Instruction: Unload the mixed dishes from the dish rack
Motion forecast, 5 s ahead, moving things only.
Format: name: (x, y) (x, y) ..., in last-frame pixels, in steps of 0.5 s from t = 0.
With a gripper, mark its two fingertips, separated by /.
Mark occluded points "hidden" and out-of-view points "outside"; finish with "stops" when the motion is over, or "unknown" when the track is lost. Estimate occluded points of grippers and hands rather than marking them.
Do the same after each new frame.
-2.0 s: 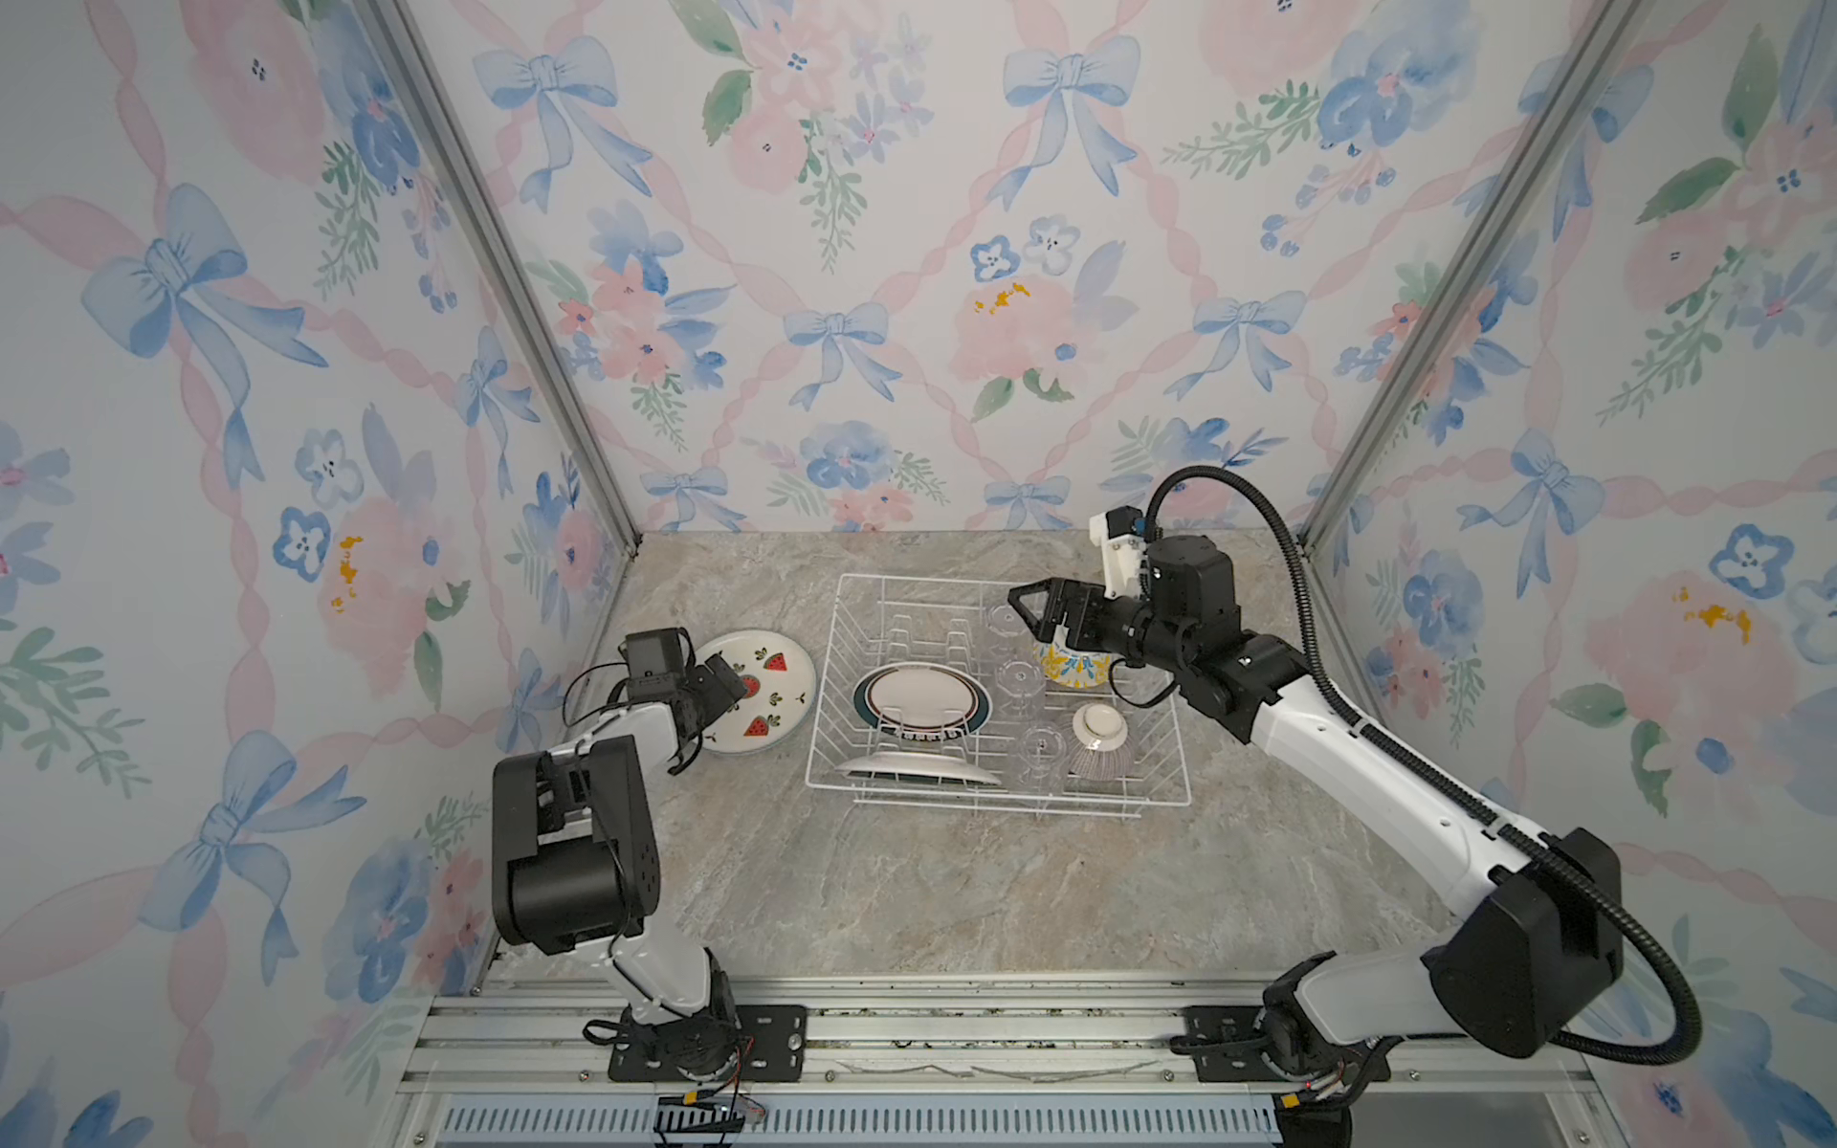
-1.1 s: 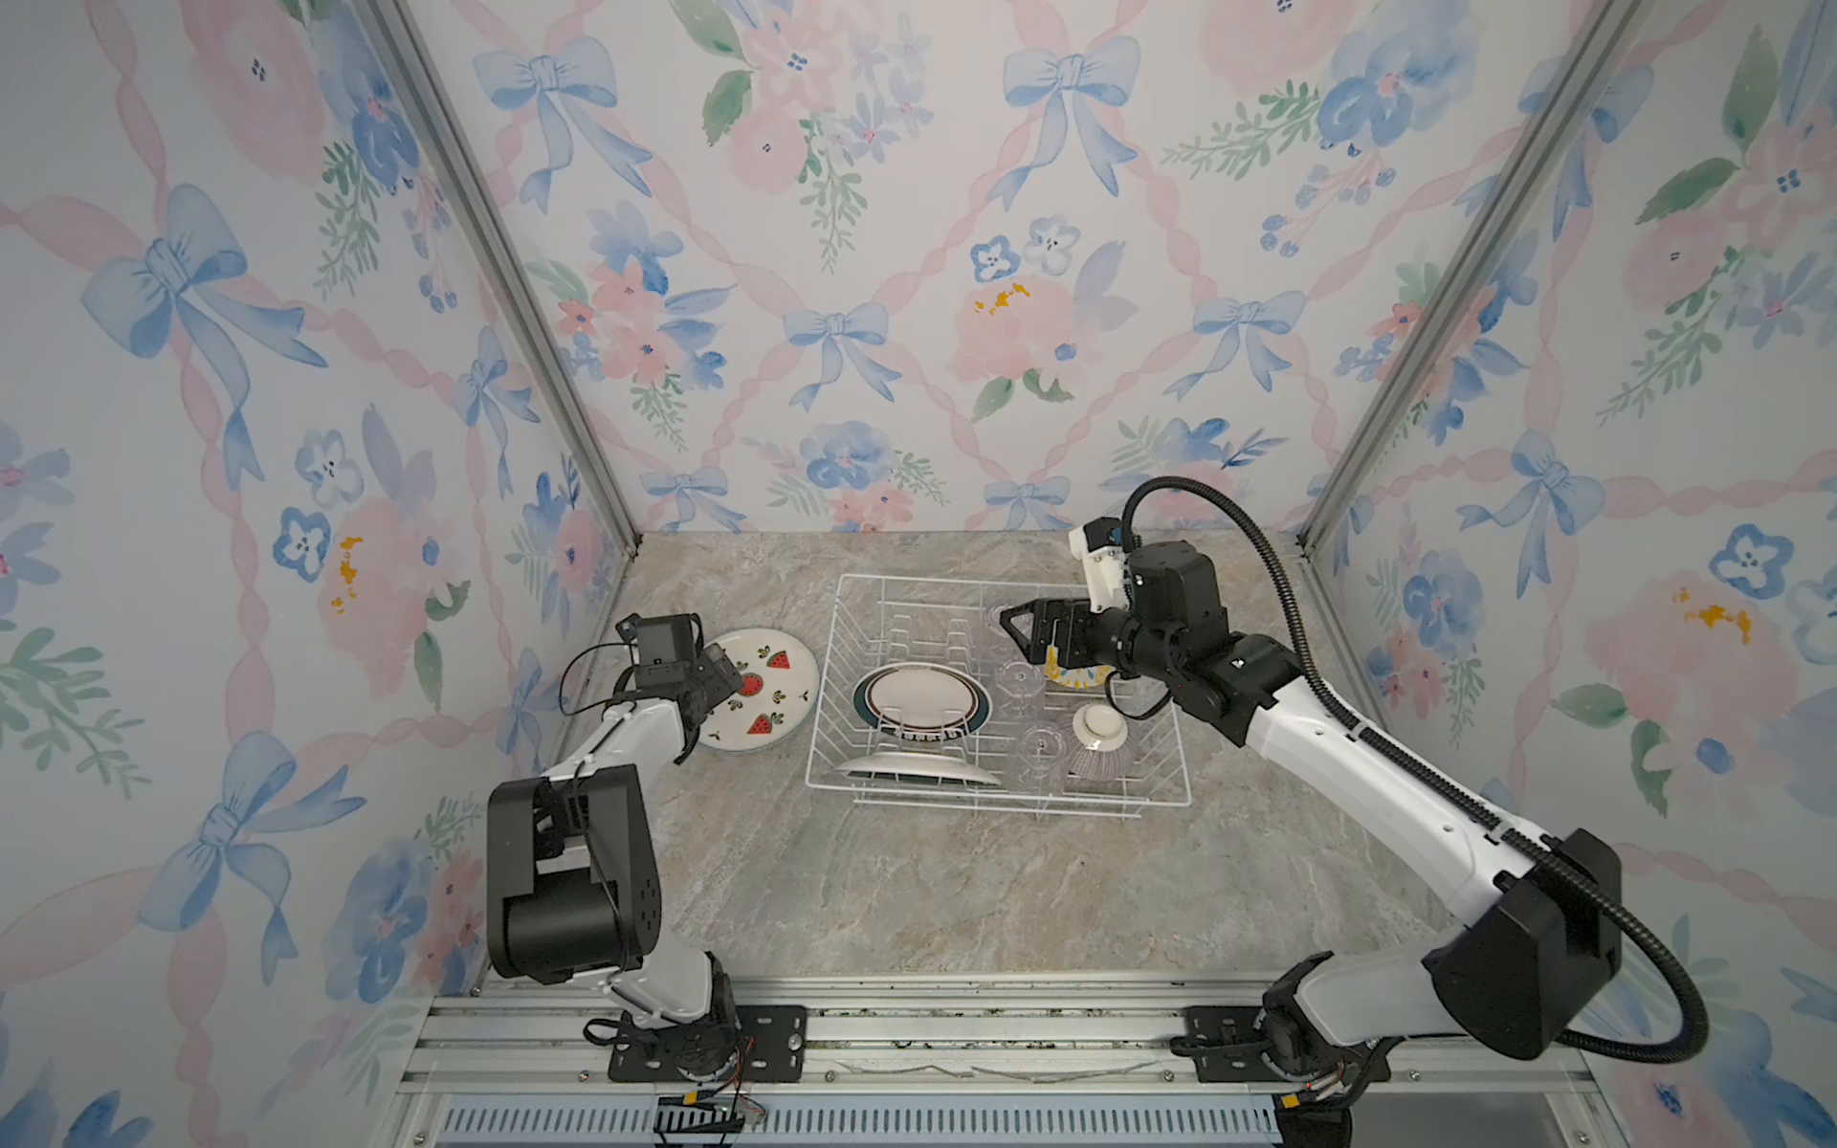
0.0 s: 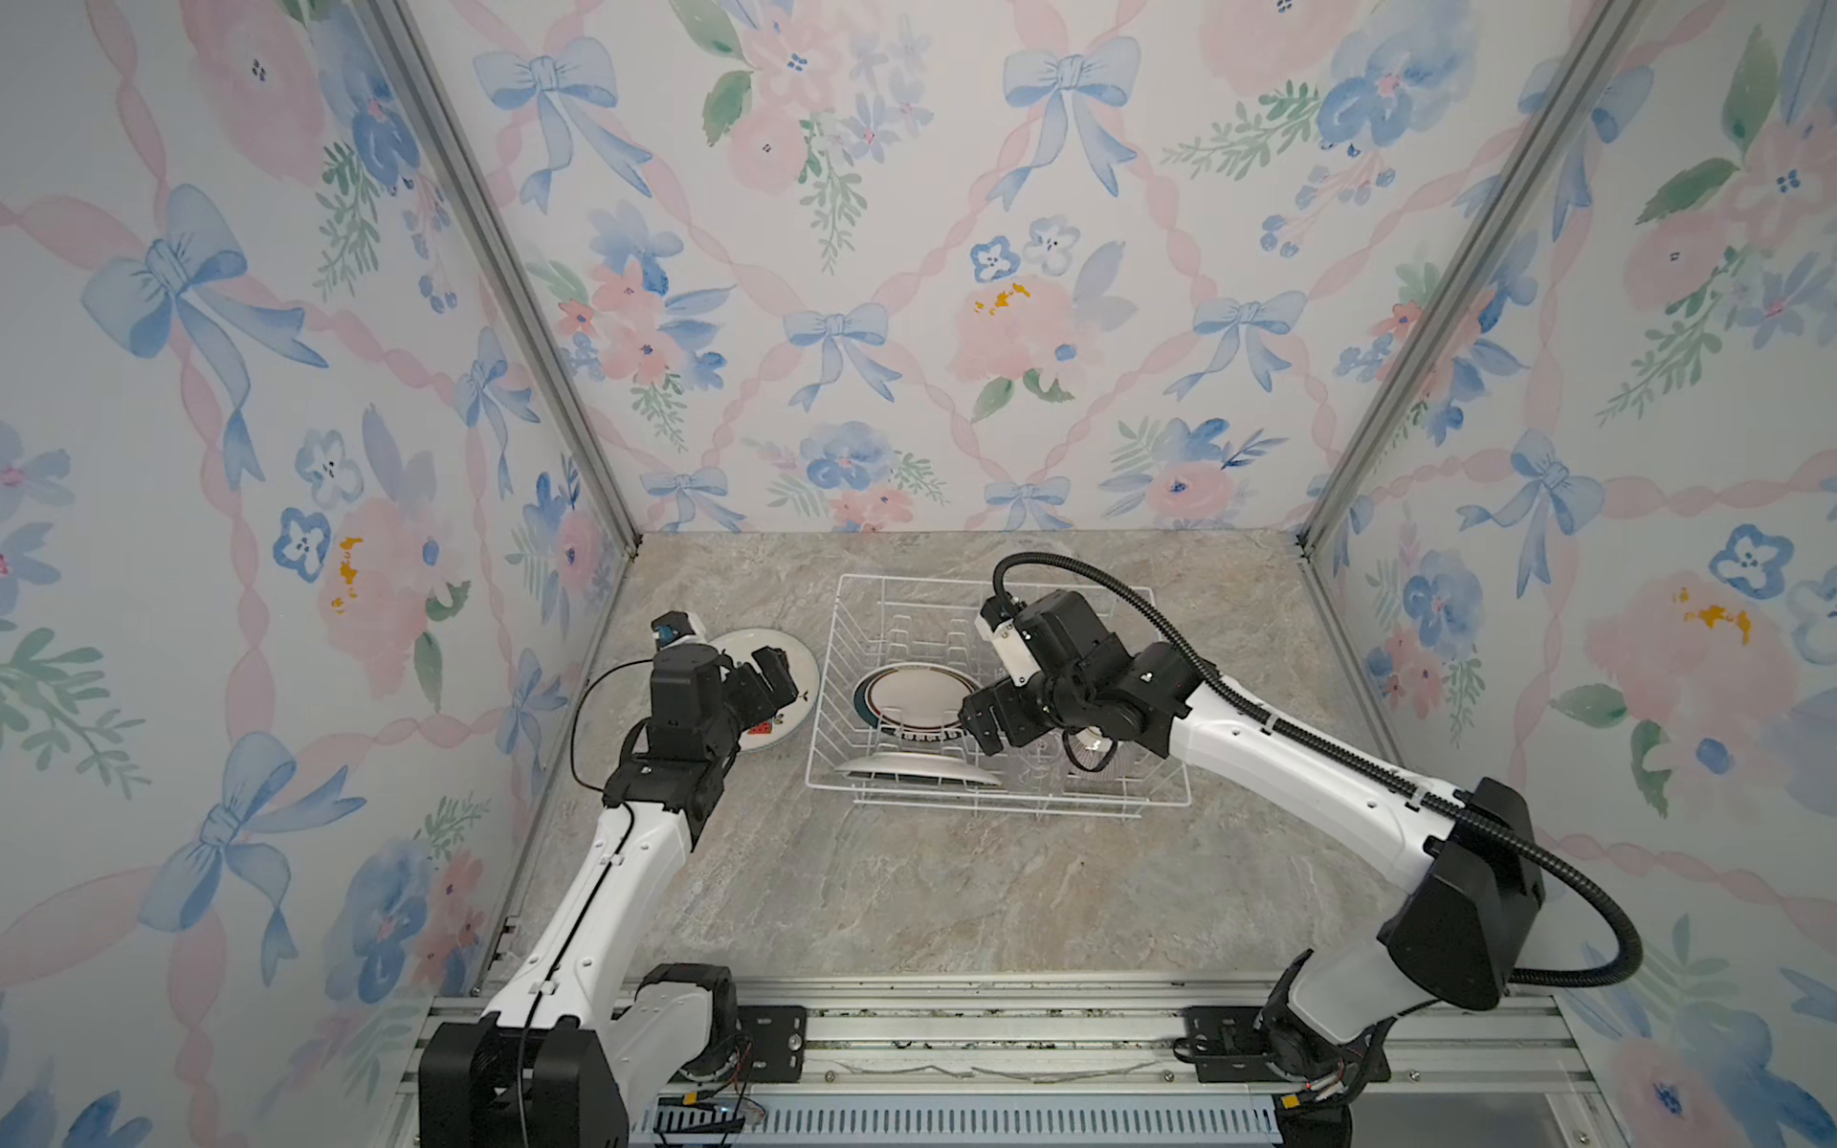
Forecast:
smaller green-rimmed white plate: (921, 700) (921, 700) (921, 700) (917, 700) (911, 696) (901, 672) (917, 650) (951, 620) (970, 605) stops
robot's left gripper: (718, 689)/(781, 655) (744, 687)/(804, 657) (749, 688)/(809, 658) (755, 691)/(816, 662) (761, 694)/(821, 666) (767, 691)/(828, 664) (769, 690)/(830, 663) (782, 692)/(841, 664) (810, 664)/(864, 638) (873, 636)/(923, 619) (895, 628)/(941, 614)
robot's right gripper: (960, 719)/(1024, 684) (939, 713)/(990, 678) (941, 705)/(972, 678) (933, 699)/(949, 682) (945, 683)/(952, 675) (949, 664)/(953, 659) (962, 651)/(966, 649) (1014, 632)/(1017, 631) stops

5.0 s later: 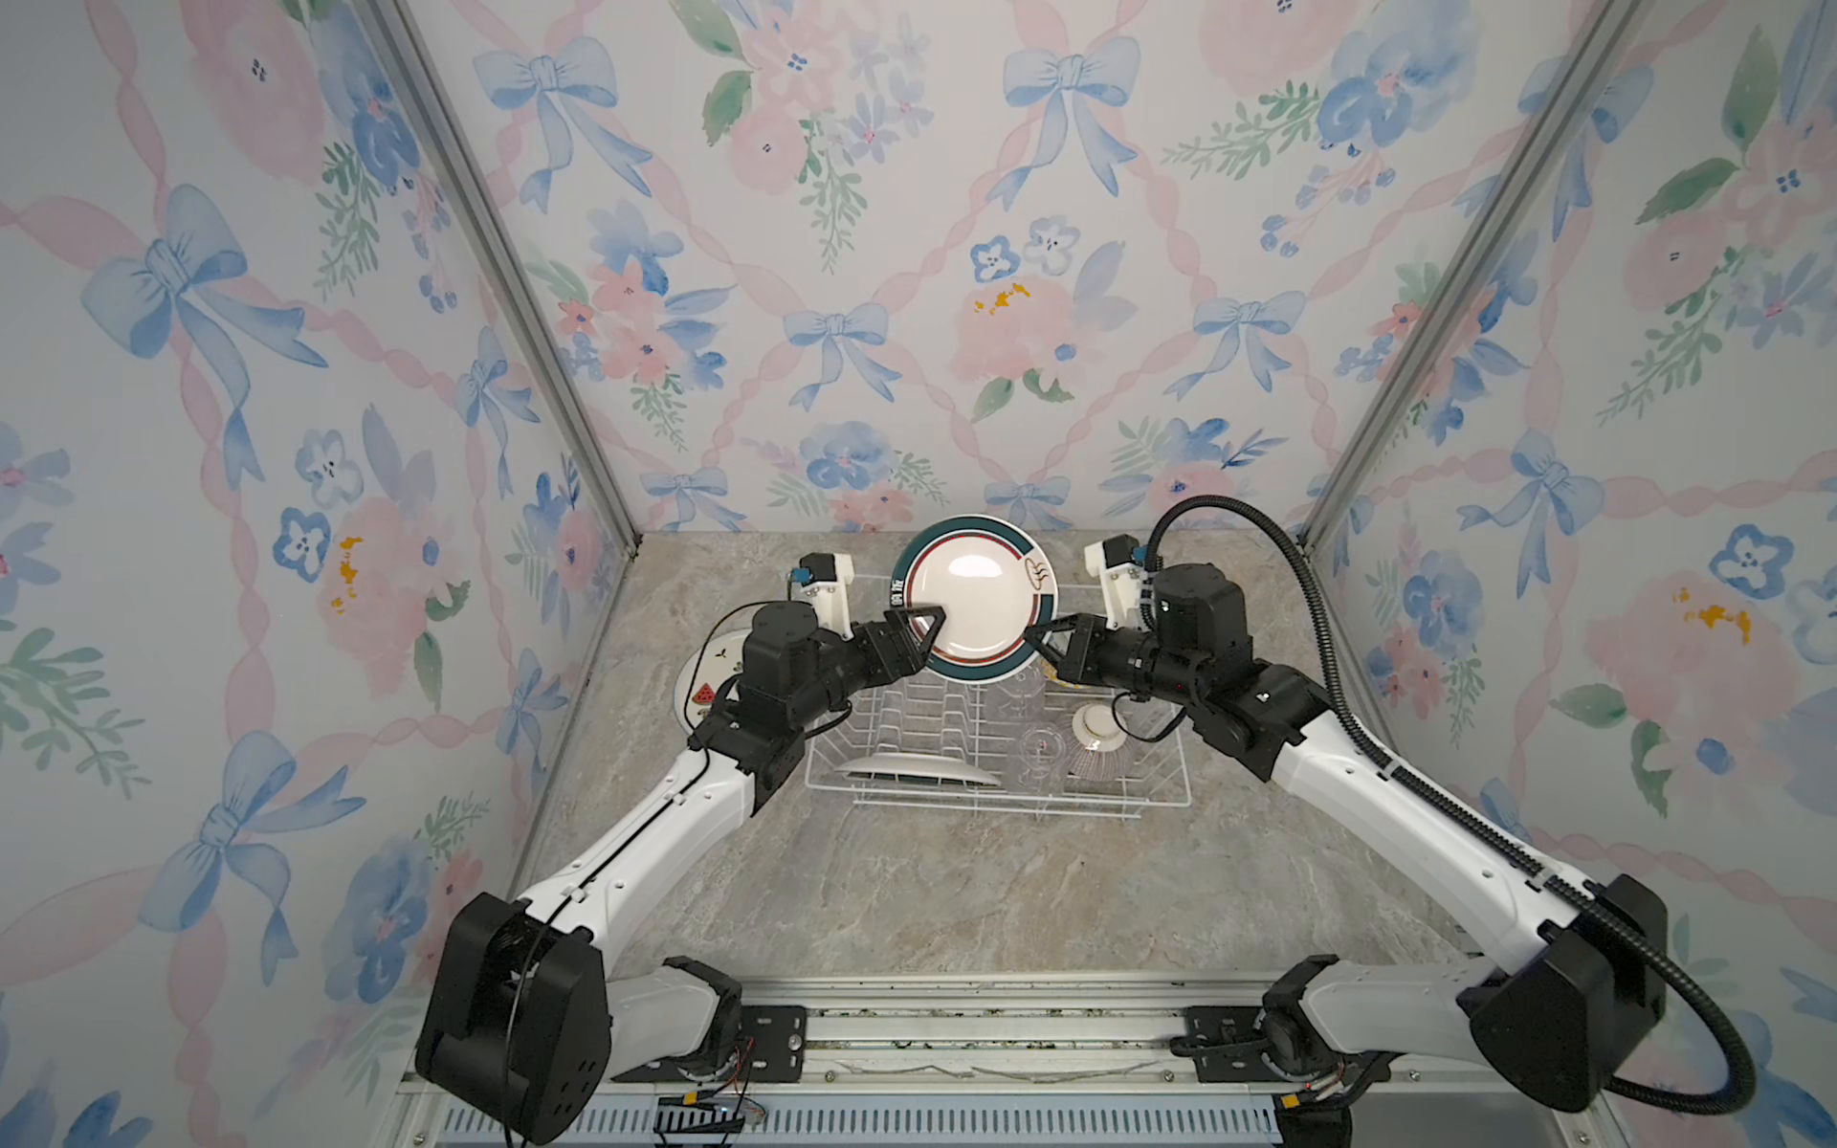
smaller green-rimmed white plate: (973, 597) (970, 591) (967, 594) (972, 592) (978, 591) (949, 596) (781, 571) (725, 625) (737, 665) (744, 676) (746, 683)
robot's left gripper: (895, 628)/(941, 614) (896, 621)/(941, 609) (899, 615)/(933, 605) (914, 607)/(922, 604) (920, 599)/(925, 597) (901, 602)/(903, 600) (747, 580)/(749, 578) (673, 648)/(675, 645) (702, 693)/(704, 690) (700, 697)/(710, 684) (682, 724)/(726, 671)
robot's right gripper: (1028, 631)/(1030, 631) (1024, 626)/(1026, 627) (1021, 629)/(1024, 630) (1023, 630)/(1024, 631) (1020, 626)/(1038, 632) (1005, 623)/(1050, 634) (1026, 646)/(1077, 647) (1041, 668)/(1097, 666) (1053, 682)/(1110, 678) stops

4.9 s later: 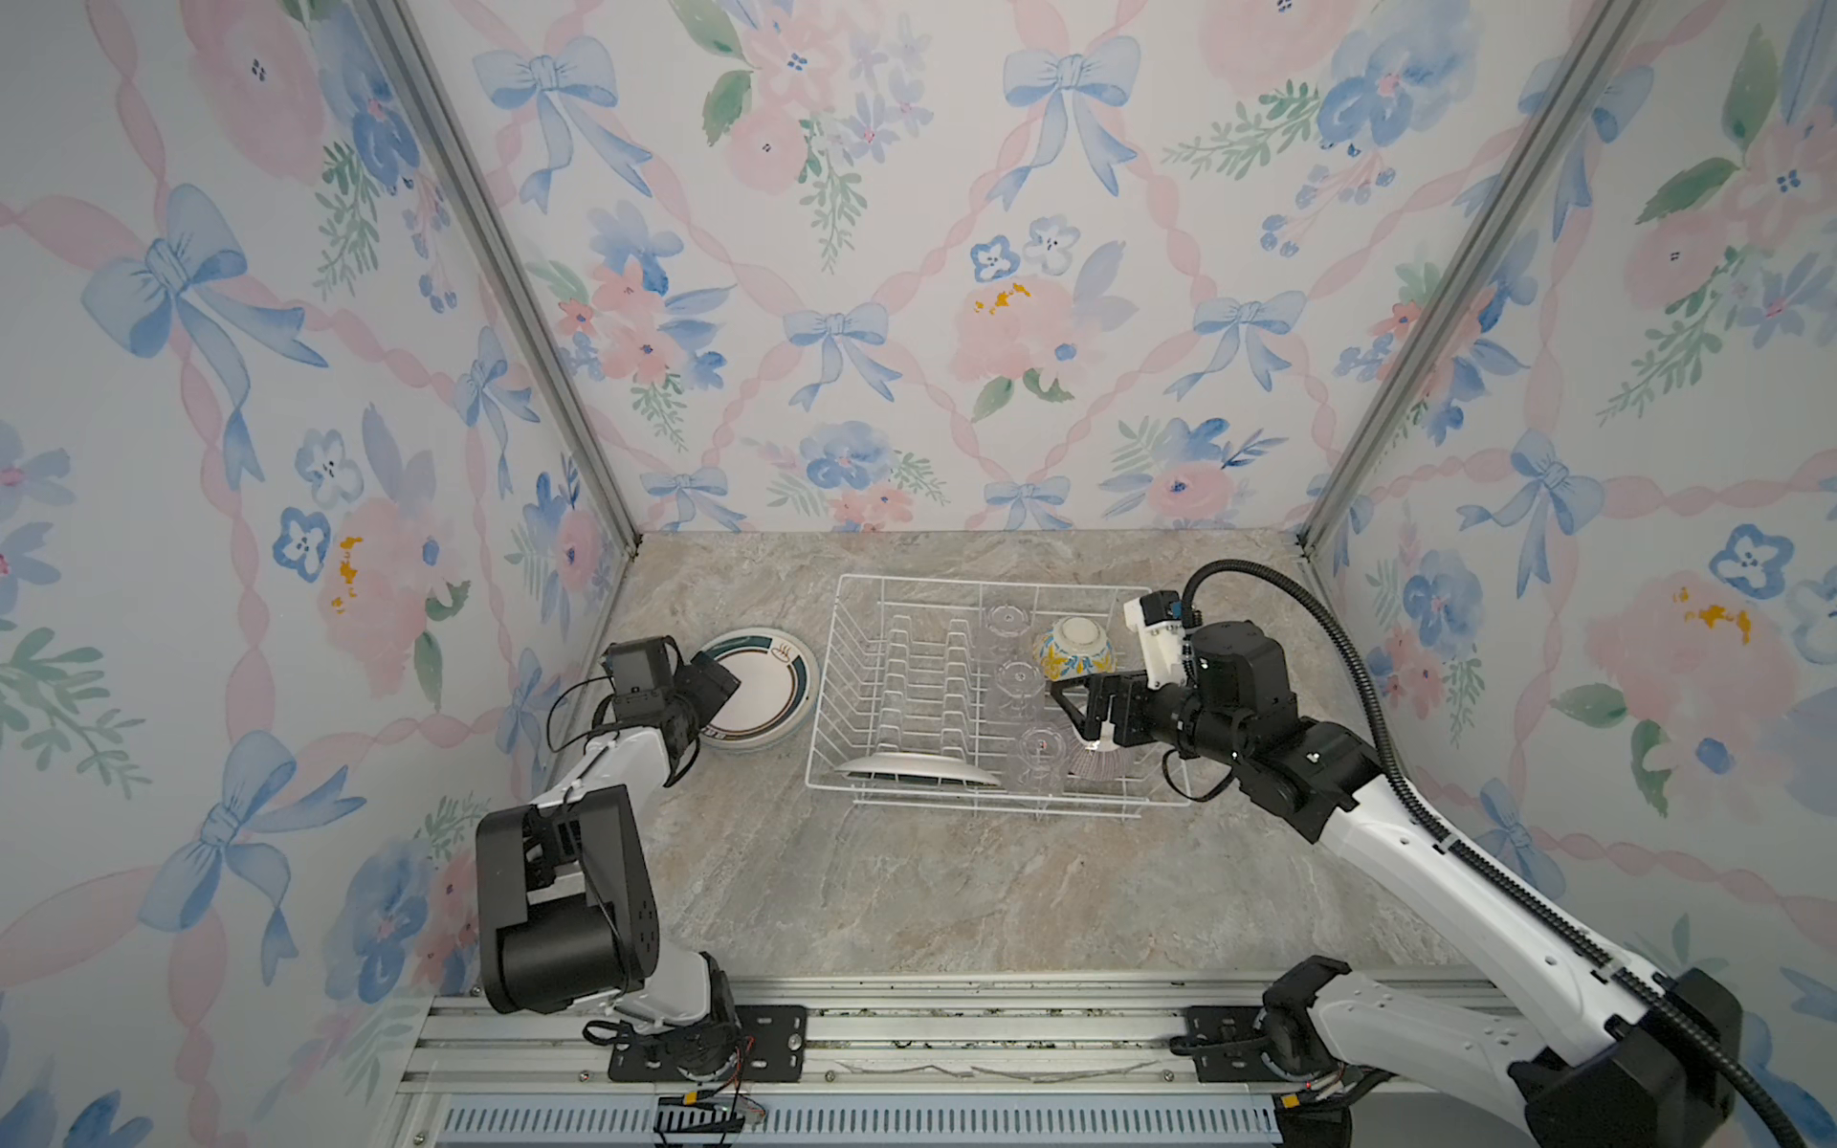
robot's left gripper: (684, 723)/(725, 672) (689, 717)/(734, 665) (702, 711)/(751, 663) (723, 702)/(774, 658) (737, 691)/(789, 651) (753, 691)/(806, 654) (759, 693)/(811, 655) (765, 688)/(817, 652) (775, 682)/(823, 646) (781, 687)/(829, 650) (788, 691)/(836, 655)
robot's right gripper: (1054, 688)/(1111, 682) (1051, 692)/(1108, 686) (1031, 727)/(1090, 709) (1005, 751)/(1065, 722) (989, 777)/(1045, 734) (960, 786)/(1016, 735) (953, 771)/(1004, 727) (947, 767)/(988, 730) (952, 765)/(979, 738) (955, 762)/(975, 741) (966, 755)/(979, 740)

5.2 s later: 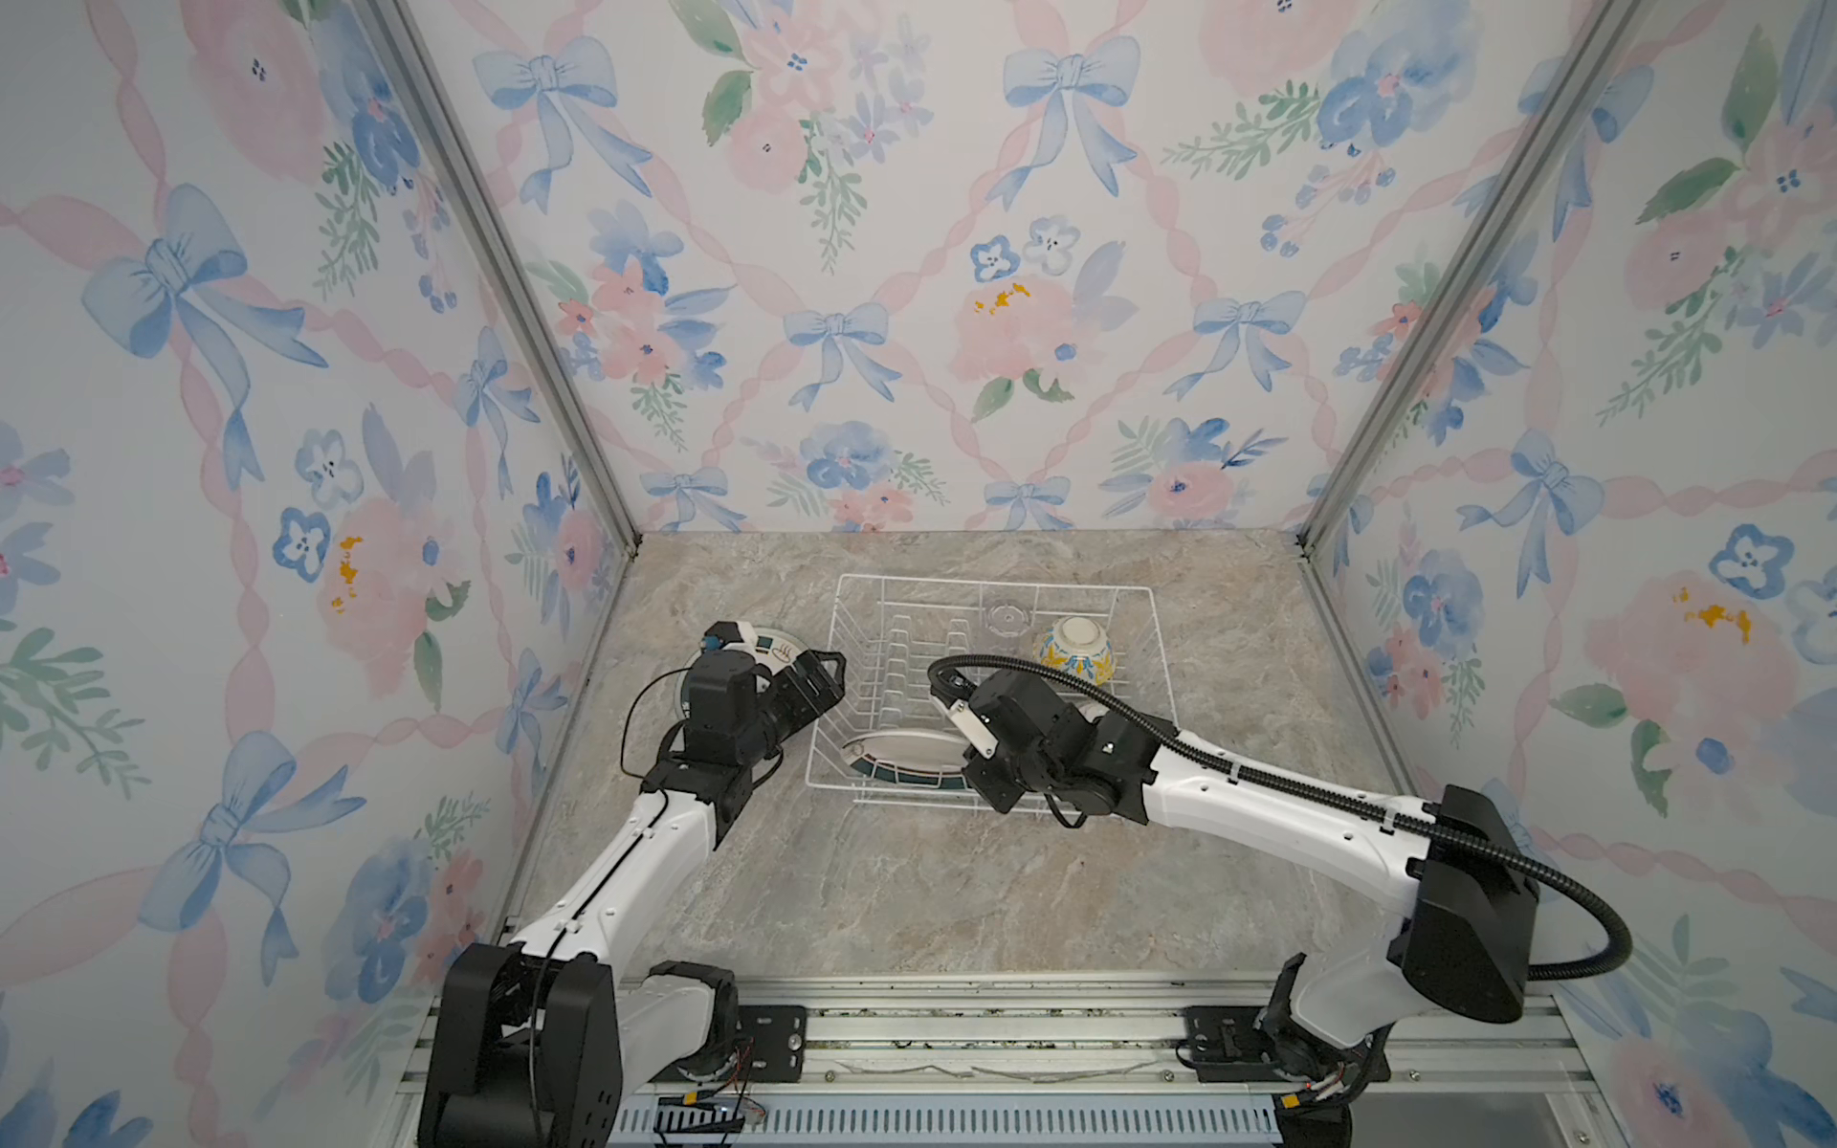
larger green-rimmed white plate: (918, 761) (923, 755) (926, 744) (926, 726) (950, 684) (973, 642) (987, 612) (985, 602) (975, 598) stops
robot's left gripper: (793, 695)/(842, 659) (799, 696)/(847, 661) (799, 692)/(848, 658) (788, 686)/(839, 651) (781, 664)/(834, 630) (786, 667)/(838, 633) (817, 673)/(866, 642) (857, 639)/(905, 613) (882, 631)/(931, 607) (898, 615)/(928, 601) (913, 603)/(925, 597)
robot's right gripper: (968, 754)/(981, 740) (980, 750)/(988, 740) (988, 732)/(994, 726) (987, 724)/(991, 720) (1010, 687)/(1015, 684) (1046, 654)/(1050, 653) (1042, 646)/(1047, 646) (1038, 639)/(1042, 639) (1031, 639)/(1034, 639) stops

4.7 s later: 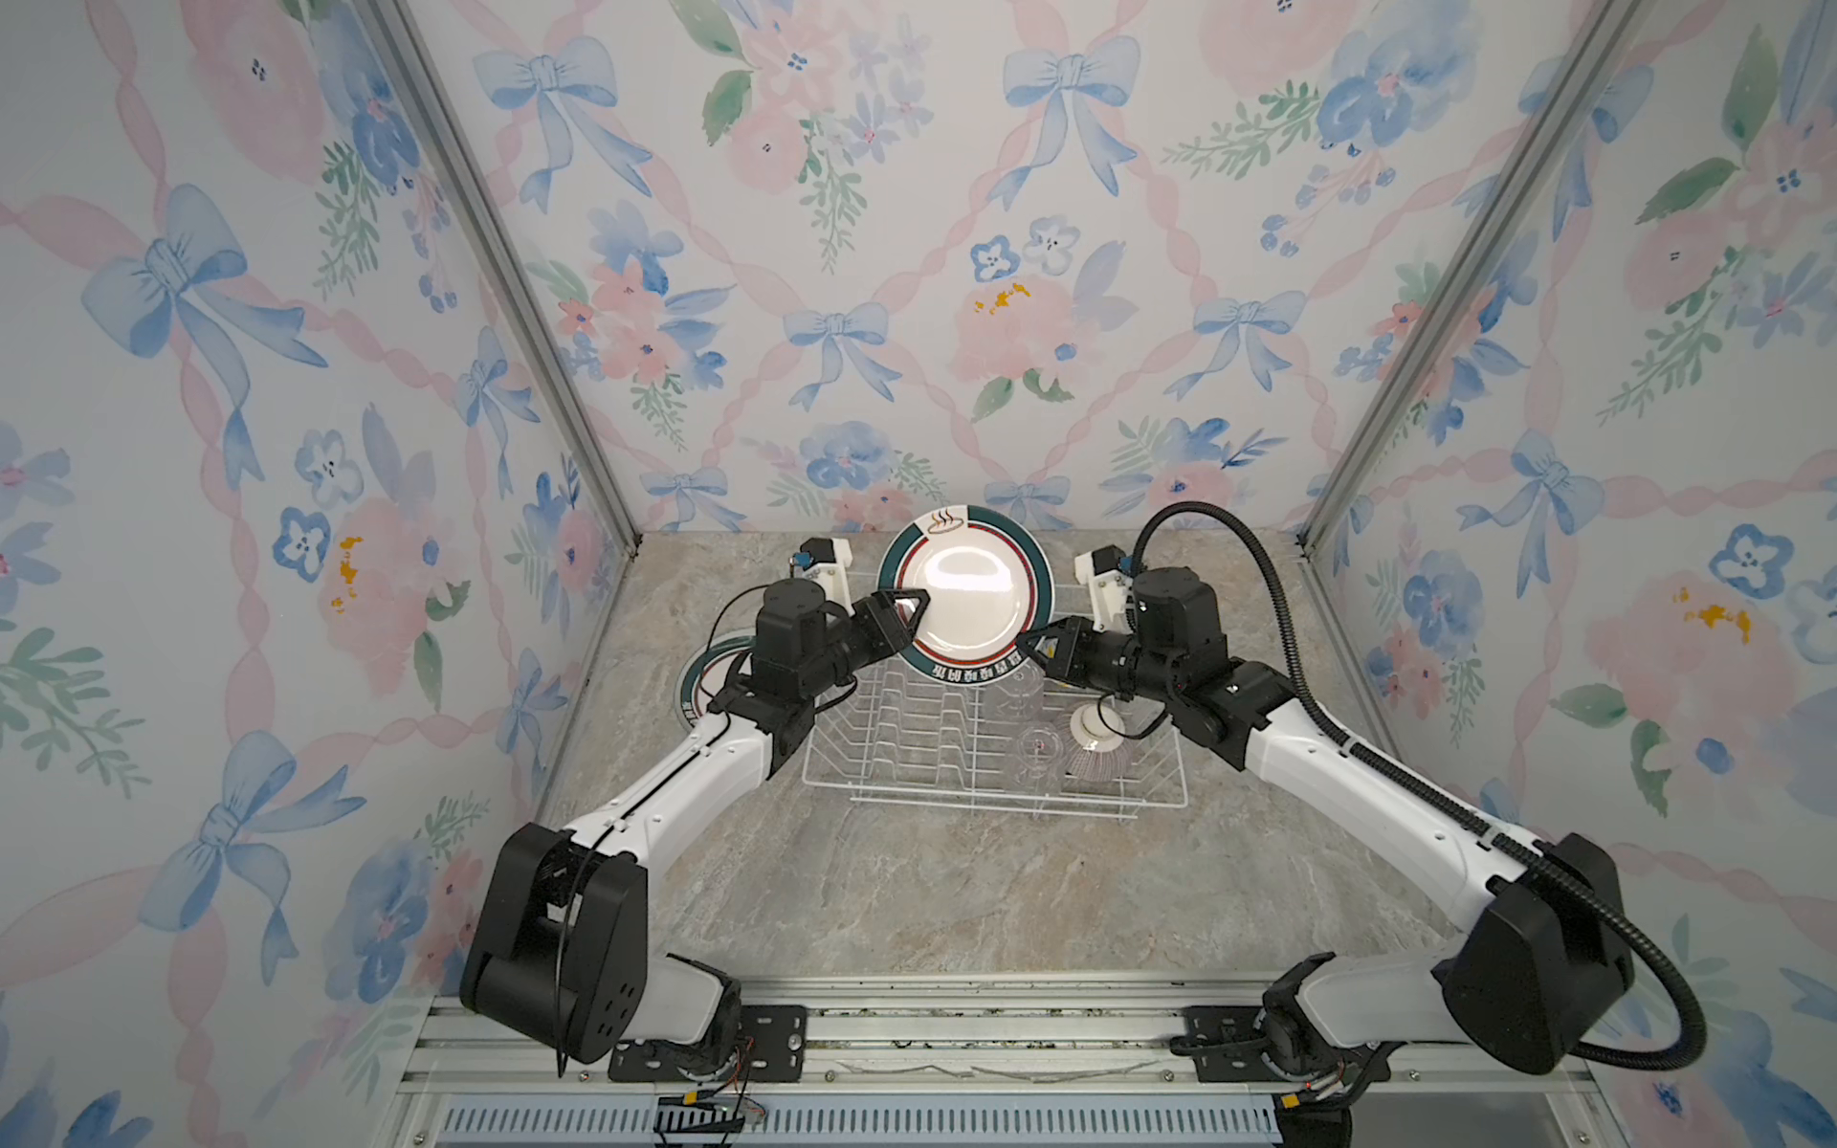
larger green-rimmed white plate: (964, 594) (972, 594) (977, 595) (970, 600) (954, 598) (875, 596) (789, 614) (745, 641) (741, 664) (743, 675) (744, 680)
robot's left gripper: (904, 609)/(927, 597) (921, 594)/(923, 593) (921, 600)/(923, 599) (917, 604)/(919, 603) (902, 600)/(905, 599) (815, 608)/(817, 606) (747, 640)/(749, 638) (698, 674)/(699, 671) (701, 695)/(702, 691) (704, 706)/(706, 702) (689, 725)/(714, 676)
robot's right gripper: (1019, 638)/(1022, 639) (1030, 627)/(1033, 628) (1008, 627)/(1041, 641) (1010, 624)/(1056, 637) (1025, 626)/(1077, 635) (1036, 639)/(1089, 648) (1038, 643)/(1093, 650) (1045, 645)/(1100, 651) (1053, 644)/(1108, 652) stops

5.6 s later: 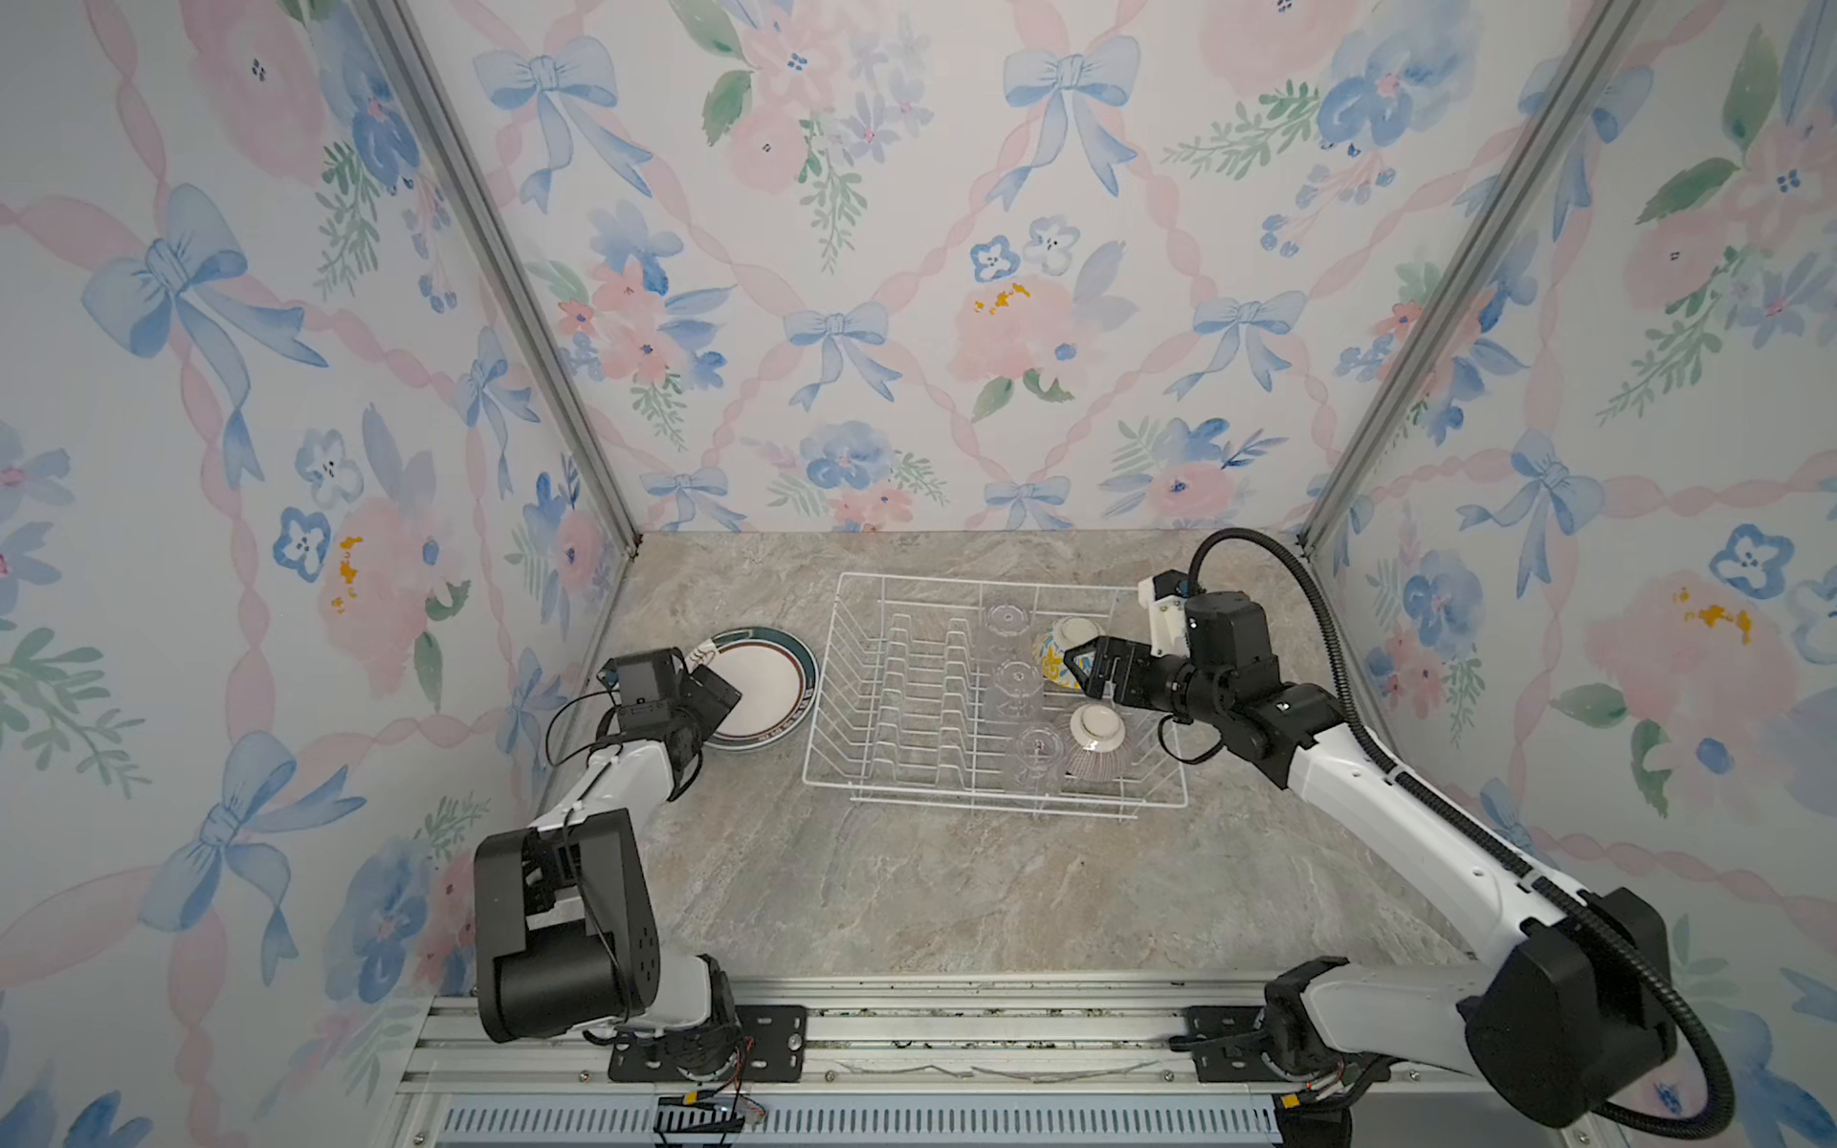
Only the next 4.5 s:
robot's left gripper: (679, 742)/(723, 687) (675, 731)/(722, 675) (681, 733)/(732, 682) (713, 706)/(761, 662) (722, 695)/(772, 652) (732, 695)/(783, 653) (741, 691)/(793, 650) stops
robot's right gripper: (1067, 656)/(1124, 667) (1064, 628)/(1126, 640) (1040, 646)/(1099, 658) (1014, 649)/(1074, 657) (1000, 638)/(1060, 645) (985, 640)/(1046, 645) (976, 632)/(1035, 633) stops

